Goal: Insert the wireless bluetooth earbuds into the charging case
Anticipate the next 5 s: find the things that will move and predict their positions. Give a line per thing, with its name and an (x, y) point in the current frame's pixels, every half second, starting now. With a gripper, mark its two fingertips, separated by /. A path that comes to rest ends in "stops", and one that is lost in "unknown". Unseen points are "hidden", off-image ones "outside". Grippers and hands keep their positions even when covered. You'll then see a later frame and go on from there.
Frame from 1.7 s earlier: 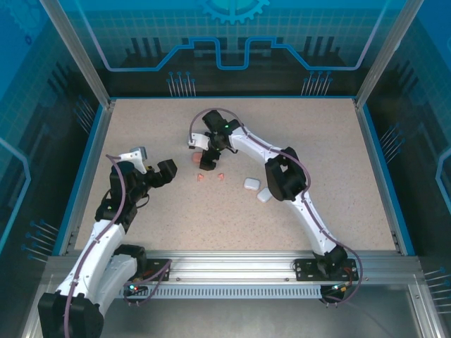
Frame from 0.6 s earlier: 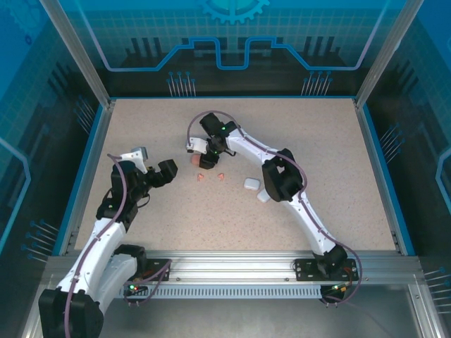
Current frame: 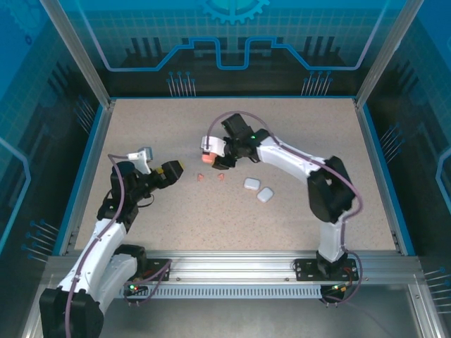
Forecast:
pink charging case: (209, 157) (214, 162) (219, 167) stops
robot's left gripper: (166, 169)/(181, 164) (192, 170)/(201, 170) (211, 173)/(218, 174) (218, 172)/(221, 172) (219, 172)/(222, 172) (220, 173)/(222, 173) (219, 165)/(221, 167) (220, 166)/(222, 171) stops
robot's right gripper: (213, 164)/(215, 154) (225, 176)/(226, 165) (224, 178)/(225, 165) (224, 178)/(225, 166) (223, 178)/(224, 166) (224, 178)/(225, 164) (231, 180)/(239, 150) (232, 172)/(243, 144) (227, 170)/(238, 142) (226, 166)/(237, 138) (224, 159)/(236, 132)

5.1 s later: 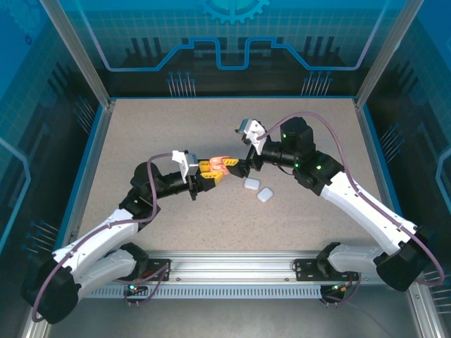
pink charging case: (219, 165) (214, 170) (200, 174) (196, 175) (193, 177) (193, 177) (193, 176) (193, 176) (199, 174) (208, 171) (212, 170)
robot's left gripper: (221, 168)/(222, 173) (214, 172)/(216, 177) (201, 176)/(203, 182) (194, 179)/(197, 184) (194, 179)/(197, 185) (194, 179)/(197, 184) (193, 179)/(197, 184) (193, 179)/(196, 184) (198, 176)/(201, 181) (208, 172)/(211, 175) (214, 173)/(217, 176)
robot's right gripper: (224, 159)/(236, 132) (236, 141)/(255, 124) (226, 156)/(249, 154) (216, 159)/(233, 158) (215, 170)/(228, 169) (215, 175)/(225, 174) (215, 177)/(223, 176) (218, 176)/(224, 176) (229, 161)/(235, 160) (240, 151)/(246, 148) (224, 160)/(229, 155)

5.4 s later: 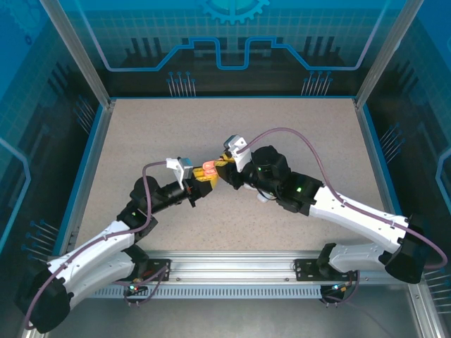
pink charging case: (214, 170) (214, 170) (214, 170) (209, 169) (202, 171) (196, 172) (194, 172) stops
pink earbud: (218, 165) (219, 167) hidden (212, 169) (208, 171) (202, 171) (200, 172) stops
robot's left gripper: (214, 172)/(217, 176) (214, 172)/(217, 176) (214, 172)/(217, 176) (212, 172)/(214, 176) (203, 173)/(206, 177) (197, 174)/(200, 179) (196, 174)/(199, 179) stops
robot's right gripper: (217, 163)/(222, 158) (217, 165)/(223, 160) (214, 168)/(227, 156) (230, 154)/(253, 139) (227, 166)/(250, 159) (207, 169)/(223, 166) (194, 176)/(208, 172) (195, 177)/(206, 174) (198, 180)/(207, 175) (199, 181)/(208, 176) (194, 174)/(203, 170)

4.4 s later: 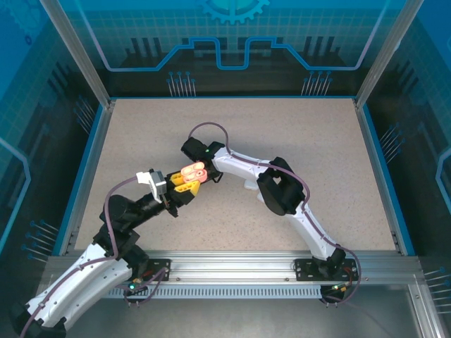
pink charging case: (194, 173) (193, 174) (192, 175) (192, 175) (192, 175) (192, 175) (211, 172) (234, 168) (250, 164) (253, 161) (253, 161)
pink earbud: (200, 173) (199, 174) (198, 175) (198, 175) (198, 175) (199, 174) (217, 171) (239, 168) (252, 166) hidden hidden
robot's left gripper: (196, 176)/(198, 181) (194, 176)/(197, 181) (194, 177)/(196, 182) (193, 177)/(196, 182) (193, 177)/(196, 182) (194, 177)/(197, 182) (210, 175)/(213, 179) (239, 173)/(242, 177) (250, 166)/(254, 170) (252, 164)/(256, 167) (252, 163)/(256, 167)
robot's right gripper: (199, 180)/(208, 176) (196, 177)/(205, 173) (197, 178)/(205, 174) (198, 178)/(205, 175) (199, 179)/(205, 176) (210, 180)/(215, 178) (250, 152)/(256, 151) (262, 153)/(267, 152) (255, 155)/(260, 154) (249, 159)/(254, 157) (249, 159)/(254, 158)

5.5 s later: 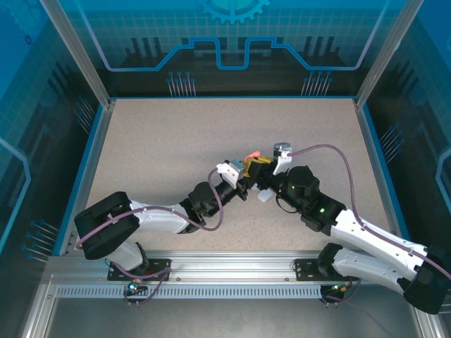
pink charging case: (253, 161) (253, 160) (253, 159) (252, 158) (251, 161) (249, 165) (247, 168) (247, 171) (243, 173) (233, 176) (230, 180)
pink earbud: hidden hidden hidden (257, 158) (255, 161) (254, 165) (252, 169) hidden hidden hidden hidden
pink earbud: (247, 160) (248, 162) (249, 162) (249, 162) (248, 165) (246, 169) (243, 172) hidden hidden hidden hidden
robot's left gripper: (252, 164)/(257, 167) (253, 164)/(257, 167) (253, 164)/(257, 167) (252, 162)/(256, 166) (252, 166)/(256, 169) (246, 168)/(249, 171) (246, 172)/(249, 176) (247, 172)/(249, 177) (246, 172)/(248, 176) (230, 181)/(233, 183) (230, 185)/(233, 185)
robot's right gripper: (250, 160)/(255, 159) (253, 163)/(257, 162) (252, 164)/(259, 163) (249, 162)/(262, 159) (265, 150)/(284, 146) (262, 170)/(281, 155) (248, 176)/(260, 163) (244, 175)/(252, 163) (248, 172)/(261, 159) (269, 175)/(293, 169) (272, 178)/(296, 173)

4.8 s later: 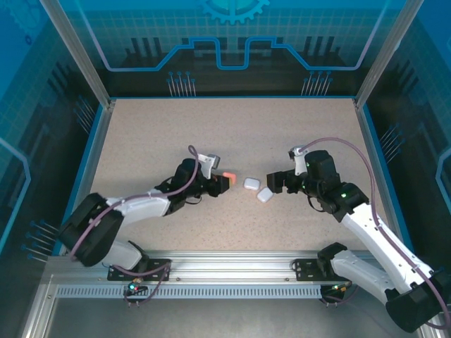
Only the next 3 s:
pink charging case: (228, 178) (232, 184) stops
robot's left gripper: (227, 181)/(230, 182) (232, 187)/(236, 187) (226, 185)/(239, 184) (204, 166)/(223, 167) (169, 161)/(193, 162) (157, 159)/(183, 162) (151, 164)/(175, 166)
robot's right gripper: (270, 176)/(294, 171) (273, 179)/(297, 174) (278, 181)/(302, 176) (300, 171)/(327, 168) (302, 169)/(327, 168) (297, 162)/(322, 159) (291, 163)/(315, 158)

